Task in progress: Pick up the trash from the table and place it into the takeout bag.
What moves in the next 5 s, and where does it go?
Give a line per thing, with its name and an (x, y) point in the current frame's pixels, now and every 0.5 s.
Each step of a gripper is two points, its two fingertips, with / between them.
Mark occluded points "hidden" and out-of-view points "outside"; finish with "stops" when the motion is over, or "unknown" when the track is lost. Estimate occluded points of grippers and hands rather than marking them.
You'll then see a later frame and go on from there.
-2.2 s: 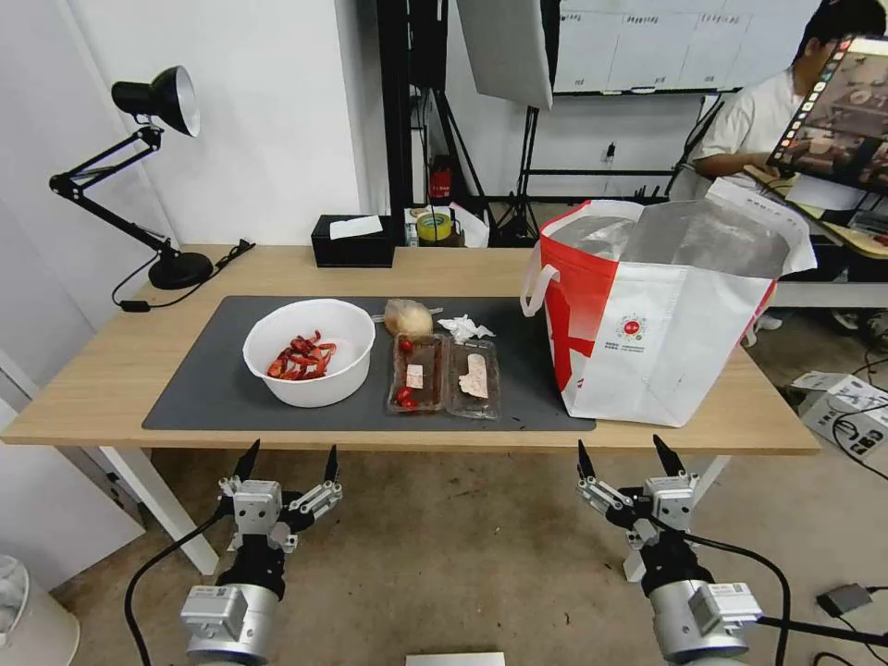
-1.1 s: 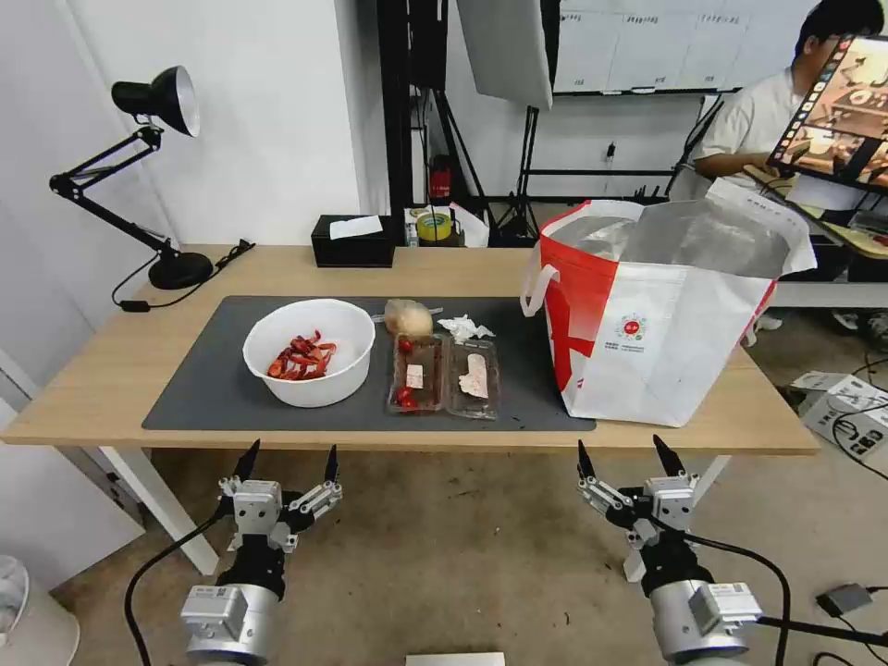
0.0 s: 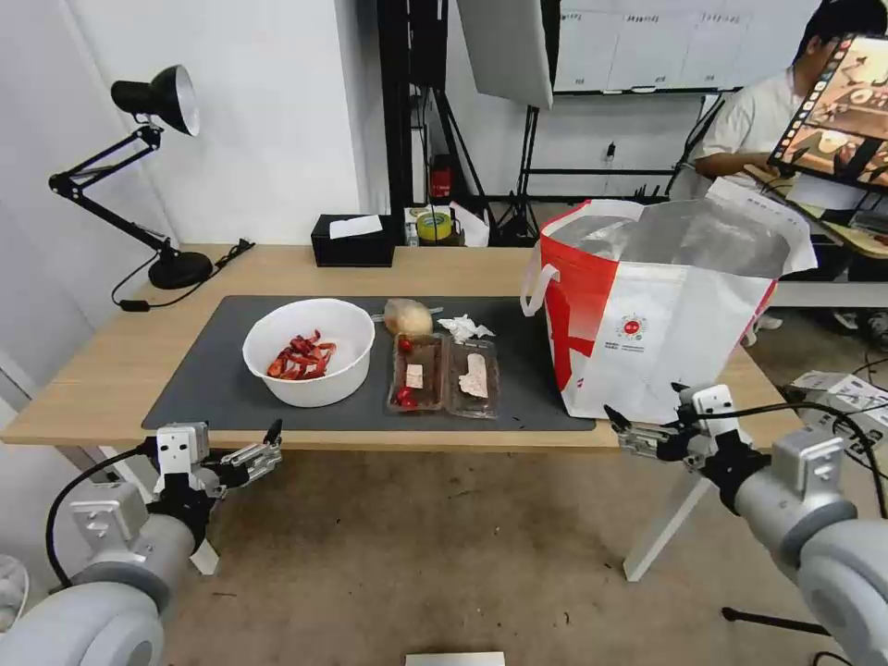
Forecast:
robot's left gripper: (206, 425)/(279, 421) (202, 401)/(274, 393) (211, 408)/(282, 399) (255, 418)/(316, 405) (278, 429)/(332, 407) (261, 422)/(319, 406) (256, 421)/(317, 407) (252, 426)/(313, 411) (250, 432)/(311, 417) (244, 437)/(306, 422) (242, 438)/(305, 423)
robot's right gripper: (677, 388)/(608, 409) (658, 378)/(592, 397) (656, 385)/(591, 402) (646, 378)/(584, 392) (608, 402)/(553, 406) (535, 423)/(499, 403) (508, 431)/(480, 396) (492, 422)/(462, 385) (486, 428)/(454, 388) (467, 427)/(436, 387) (462, 425)/(432, 383)

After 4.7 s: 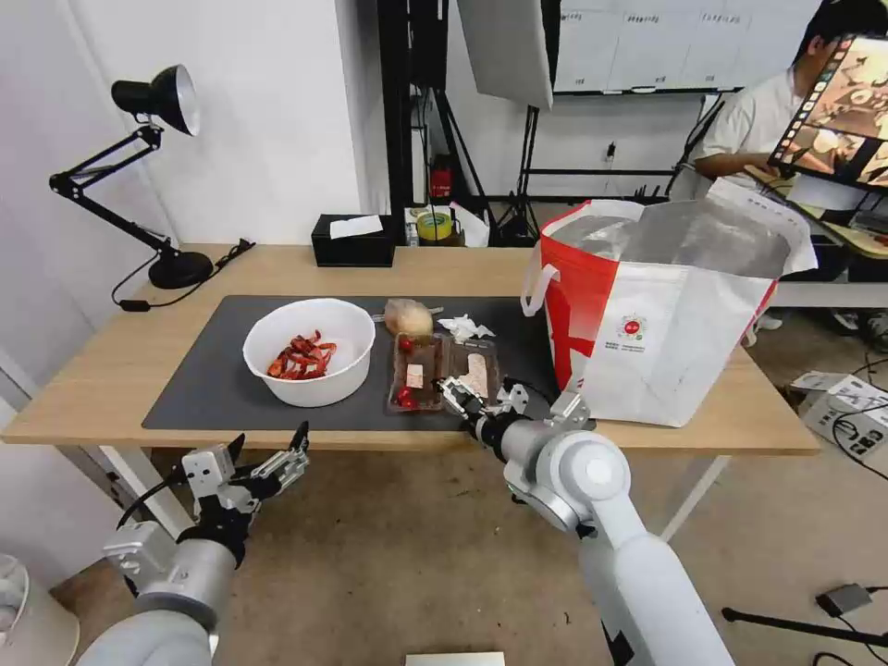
clear plastic clamshell box: (443, 376) (443, 376) (443, 376) (443, 376) (443, 373) (441, 365) (437, 359) (416, 354) (417, 362) stops
robot's left gripper: (244, 438)/(306, 423) (241, 439)/(303, 424) (240, 438)/(302, 423) (239, 438)/(302, 423) (238, 438)/(301, 423) (237, 439)/(300, 423) (235, 442)/(298, 425) (231, 441)/(294, 424) stops
robot's right gripper: (464, 425)/(433, 384) (461, 424)/(432, 382) (461, 423)/(433, 381) (466, 420)/(438, 378) (466, 416)/(438, 374) (462, 404)/(431, 366) (466, 387)/(426, 360) (453, 372)/(409, 351) (447, 372)/(403, 353) (446, 304)/(400, 305) (423, 311)/(405, 317)

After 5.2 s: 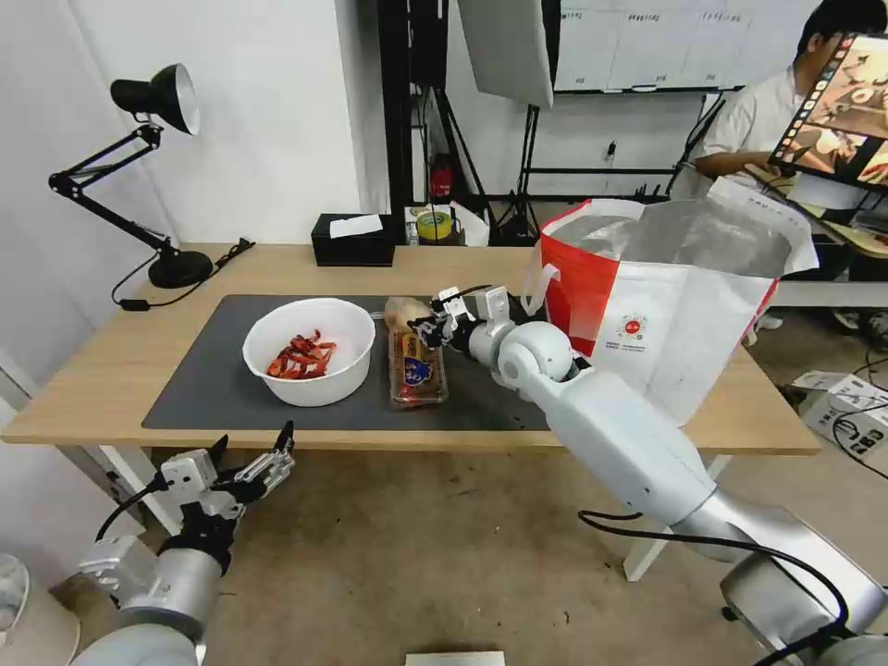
robot's left gripper: (227, 439)/(291, 423) (228, 438)/(291, 422) (235, 432)/(298, 417) (276, 420)/(332, 406) (308, 422)/(357, 403) (314, 428)/(359, 408) (321, 425)/(365, 404) (324, 414)/(365, 392) (333, 416)/(373, 395) (340, 408)/(381, 389) (356, 407)/(395, 388)
robot's right gripper: (418, 323)/(411, 325) (415, 334)/(415, 334) (418, 339)/(418, 339) (424, 342)/(423, 342) (407, 344)/(407, 344) (406, 349)/(406, 349) (409, 347)/(409, 347) (411, 347)/(411, 347) (416, 339)/(416, 340) stops

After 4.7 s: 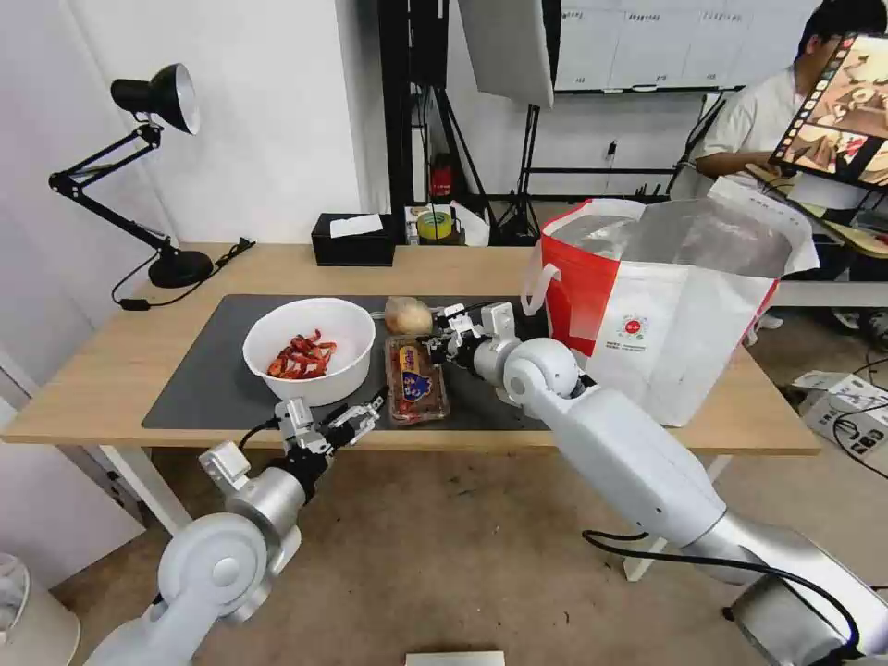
robot's left gripper: (347, 407)/(387, 388) (360, 407)/(399, 387) (367, 401)/(405, 381) (373, 403)/(409, 380) (377, 403)/(413, 379) (378, 403)/(414, 379) (381, 403)/(417, 379) (380, 404)/(416, 380) (381, 407)/(417, 382) (385, 406)/(416, 386) (398, 398)/(407, 392)

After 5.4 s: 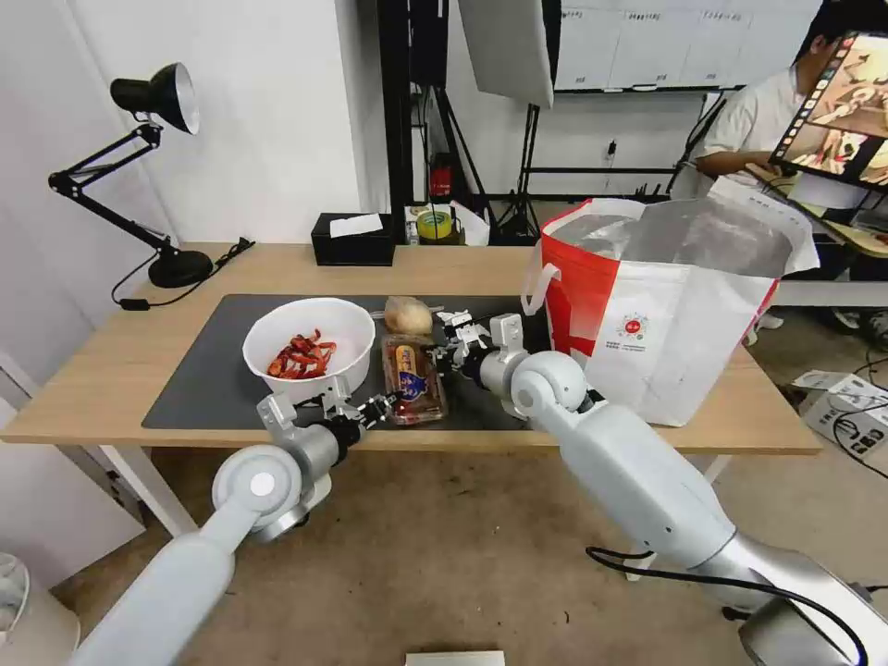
clear plastic clamshell box: (413, 380) (413, 382) (415, 380) (421, 320) (428, 260) (479, 191) (579, 146) (625, 168) (631, 191) hidden hidden
robot's left gripper: (402, 394)/(402, 394) (402, 397)/(402, 397) (403, 396)/(403, 395) (400, 385)/(400, 384) (397, 311)/(397, 311) (466, 209)/(466, 209) (579, 144)/(579, 144) (608, 184)/(609, 184) (617, 215)/(617, 215) (614, 230)/(650, 228) (560, 208)/(626, 210)
robot's right gripper: (424, 349)/(424, 349) (436, 341)/(436, 341) (474, 336)/(474, 336) (511, 382)/(511, 382) (536, 391)/(536, 391) (533, 401)/(533, 401) (531, 402)/(531, 402) (530, 404)/(530, 404) (524, 407)/(524, 407) (525, 408)/(525, 408) (549, 401)/(548, 401)

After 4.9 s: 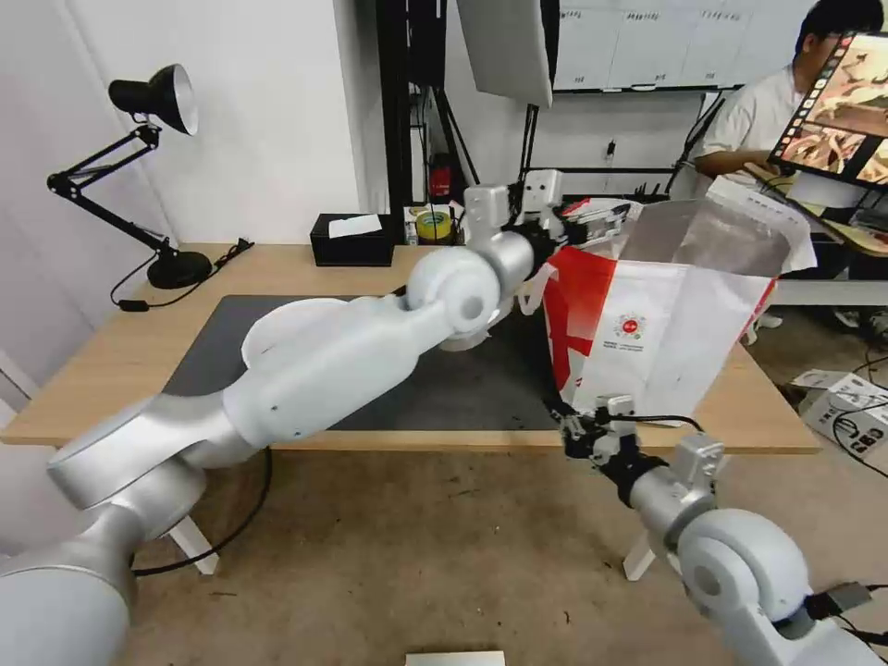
robot's left gripper: (574, 208)/(637, 205) (450, 222)/(508, 242) (311, 269)/(371, 289) (231, 327)/(295, 341) (190, 401)/(256, 407) (192, 419)/(256, 424) (193, 420)/(257, 426) (192, 429)/(256, 434) stops
robot's right gripper: (539, 403)/(539, 403) (570, 377)/(570, 377) (594, 363)/(583, 366) (638, 373)/(588, 384) (671, 405)/(601, 412) (660, 425)/(591, 430) (653, 432)/(584, 437) (649, 435)/(580, 441) (601, 409)/(537, 421) (553, 368)/(496, 390) (513, 332)/(460, 350)

